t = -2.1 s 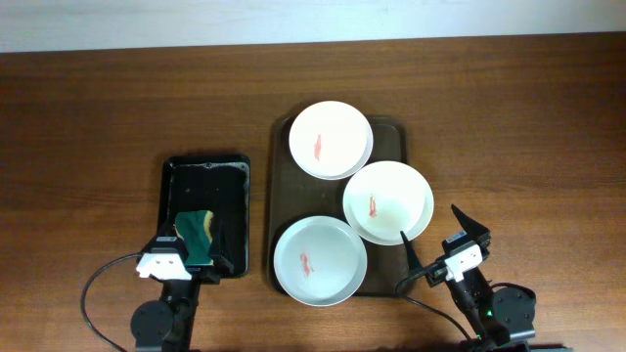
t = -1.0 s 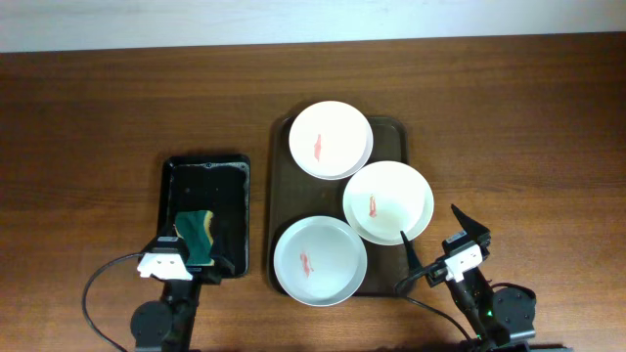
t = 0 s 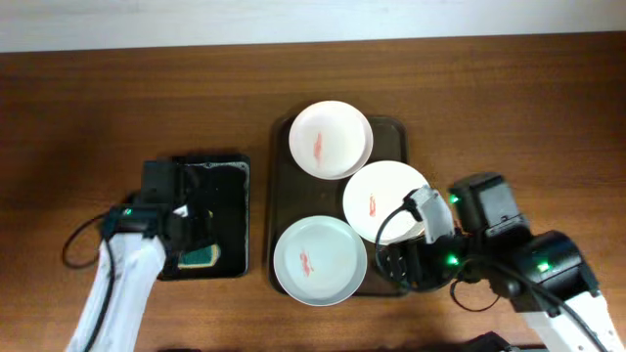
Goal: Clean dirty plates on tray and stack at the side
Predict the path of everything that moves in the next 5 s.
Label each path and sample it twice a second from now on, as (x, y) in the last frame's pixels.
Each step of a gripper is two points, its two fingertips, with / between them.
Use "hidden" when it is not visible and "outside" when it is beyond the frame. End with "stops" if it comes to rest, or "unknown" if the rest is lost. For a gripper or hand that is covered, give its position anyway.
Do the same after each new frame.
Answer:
pale blue plate: (320, 261) (317, 258) (314, 252) (316, 242) (317, 241) (320, 238) (323, 235) (323, 230) (322, 226) (326, 228) (342, 227)
cream white plate: (388, 202) (388, 202) (390, 201) (396, 194) (397, 193) (399, 192) (401, 190) (403, 189) stops
green and yellow sponge: (199, 241) (217, 236) (235, 232) (235, 234) (241, 237) (280, 240) (319, 242) (317, 227) (318, 220) (263, 227) (216, 234)
black water tub: (204, 216) (208, 215) (211, 213) (213, 213) stops
robot's left gripper: (168, 242)/(203, 231) (205, 220)/(205, 220) (237, 215)/(237, 215) (224, 224)/(242, 219) (211, 222)/(243, 216) (236, 235)/(236, 235) (322, 235)/(322, 235) (286, 221)/(286, 221) (339, 219)/(339, 219) (263, 201)/(263, 201) (196, 219)/(220, 210)
robot's right gripper: (374, 266)/(408, 253) (369, 260)/(399, 257) (355, 243)/(355, 243) (355, 241)/(364, 242) (355, 241)/(364, 242) (357, 241)/(365, 241) (364, 237)/(365, 237) (362, 236)/(362, 236) (366, 234)/(367, 234) (369, 238)/(370, 238) (394, 223)/(394, 223)

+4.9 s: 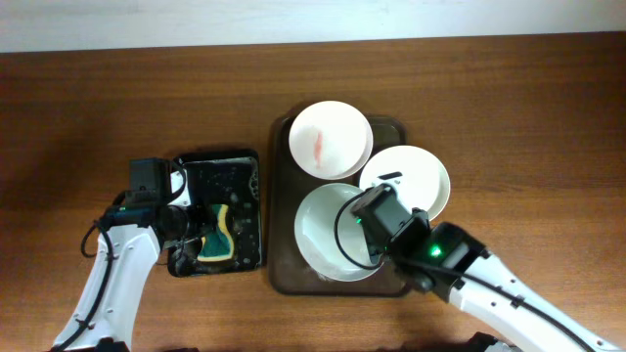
pale blue plate: (341, 232) (347, 209) (356, 199) (354, 202) (470, 178) (518, 187) (516, 198) stops
cream white plate: (405, 187) (405, 187) (405, 187) (405, 187) (405, 187) (405, 187) (404, 186) (361, 218) (335, 238) stops
robot's left gripper: (198, 224)/(214, 217) (175, 200)/(221, 191) (175, 200)/(221, 191) (175, 200)/(221, 191) (175, 200)/(222, 191) (175, 200)/(222, 191) (175, 200)/(222, 191) (175, 200)/(221, 191) (177, 201)/(223, 192) (197, 230)/(226, 223) (200, 209)/(221, 204)
robot's right gripper: (389, 224)/(389, 224) (395, 209)/(395, 209) (402, 201)/(402, 201) (398, 200)/(398, 200) (474, 181)/(474, 181) (542, 211)/(552, 226) (437, 186)/(456, 190) (418, 221)/(419, 221) (399, 207)/(416, 205) (405, 231)/(424, 228) (403, 232)/(422, 229)

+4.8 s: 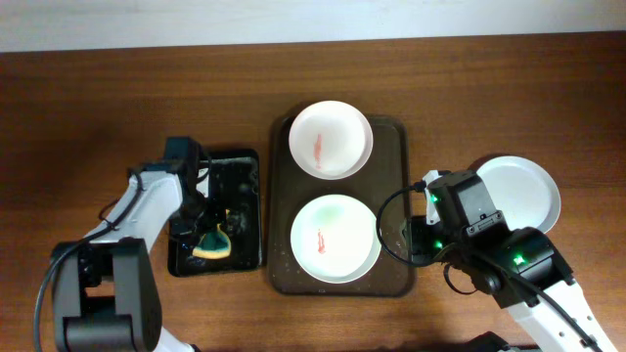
cream white plate: (335, 239) (335, 239) (335, 239) (334, 234) (333, 227) (333, 219) (337, 214) (344, 214) (360, 221) (364, 213) (354, 197)
green and yellow sponge: (212, 235) (218, 223) (260, 198) (320, 225) (323, 226) (312, 220) (310, 215) (279, 208) (221, 212) (209, 227) (209, 227)
robot's left gripper: (210, 227)/(211, 227) (217, 218)/(218, 218) (263, 192)/(263, 192) (337, 226)/(337, 226) (327, 208)/(328, 208) (302, 220)/(302, 220) (357, 209)/(357, 209) (295, 205)/(295, 205) (206, 216)/(213, 214) (190, 196)/(238, 185) (190, 196)/(238, 185)
robot's right gripper: (403, 232)/(422, 229) (404, 231)/(420, 229) (374, 234)/(378, 233) (374, 228)/(375, 228) (378, 224)/(379, 224) (376, 223)/(376, 223) (381, 221)/(381, 221) (378, 222)/(379, 223) (418, 217)/(418, 217) (407, 210)/(407, 210) (392, 193)/(392, 193)

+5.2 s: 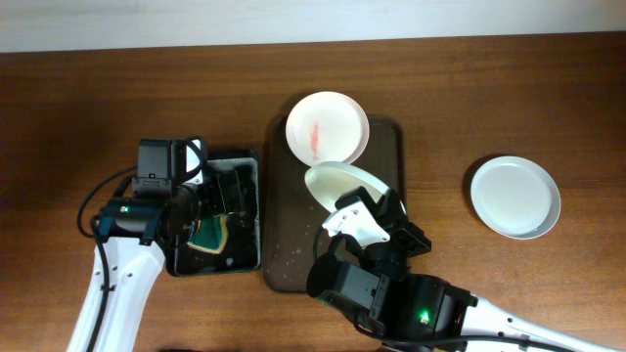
cream white plate: (356, 194) (355, 204) (435, 168) (503, 189) (516, 196) stops
pale pink plate: (328, 130) (328, 130) (328, 130) (328, 130) (329, 131) (340, 155) (348, 200) (338, 216) stops
green and yellow sponge: (209, 227) (209, 227) (209, 227) (209, 227) (209, 227) (209, 227) (209, 227) (209, 227) (213, 228) (234, 224) (296, 205)
robot's left gripper: (190, 196)/(238, 185) (191, 196)/(238, 185) (191, 196)/(238, 185) (191, 196)/(238, 186) (190, 196)/(238, 185) (190, 196)/(238, 185) (190, 196)/(238, 185) (199, 198)/(245, 188) (192, 217)/(225, 210) (223, 214)/(223, 214) (319, 195)/(319, 195)
robot's right gripper: (392, 193)/(393, 193) (391, 200)/(391, 200) (450, 181)/(450, 181) (539, 205)/(550, 224) (367, 137)/(386, 134) (372, 155)/(372, 155) (380, 219)/(387, 221) (385, 209)/(402, 206) (384, 203)/(398, 200) (370, 211)/(381, 209) (377, 210)/(377, 210)

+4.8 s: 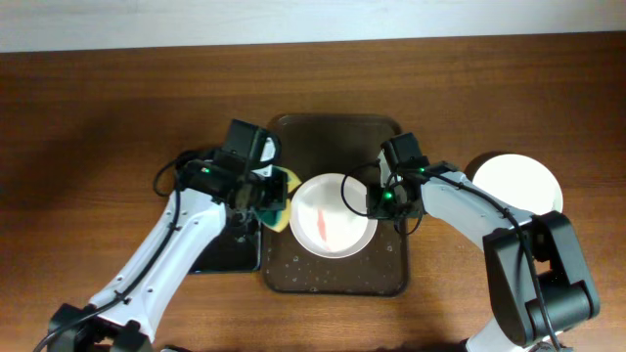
pale pink plate: (334, 215) (338, 209) (340, 208) (330, 213) (342, 223) (346, 215) (352, 197) (365, 196) (416, 187) (519, 176) (516, 195)
green and yellow sponge: (277, 199) (324, 213) (338, 214) (311, 217) (258, 229) (227, 237) stops
robot's left gripper: (278, 191)/(278, 191) (342, 209)/(342, 209) (318, 201)/(318, 201) (311, 211)/(311, 211) (225, 197)/(225, 197) (199, 208)/(245, 199) stops
robot's right gripper: (374, 210)/(374, 210) (382, 210)/(382, 210) (376, 212)/(376, 212) (370, 213)/(371, 213) (383, 214)/(384, 214) (386, 207)/(386, 207) (391, 196)/(391, 196) (406, 196)/(406, 196) (413, 191)/(413, 191) (561, 217)/(561, 217) (441, 209)/(465, 213)

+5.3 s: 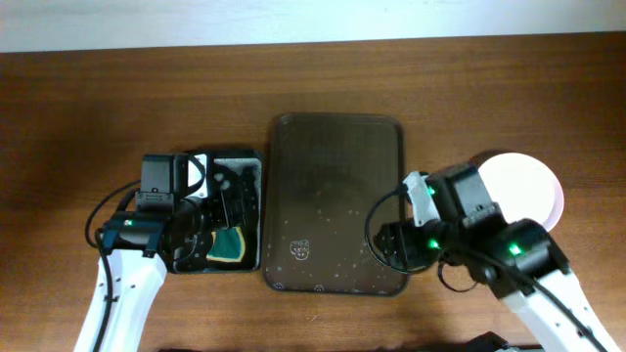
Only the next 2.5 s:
robot's left gripper: (199, 208)/(245, 199) (199, 208)/(245, 199) (199, 208)/(245, 200) (199, 208)/(245, 199) (183, 208)/(233, 205) (178, 222)/(226, 224)
robot's right gripper: (377, 241)/(411, 231) (377, 231)/(424, 217) (457, 227)/(511, 231) (436, 212)/(483, 212) stops

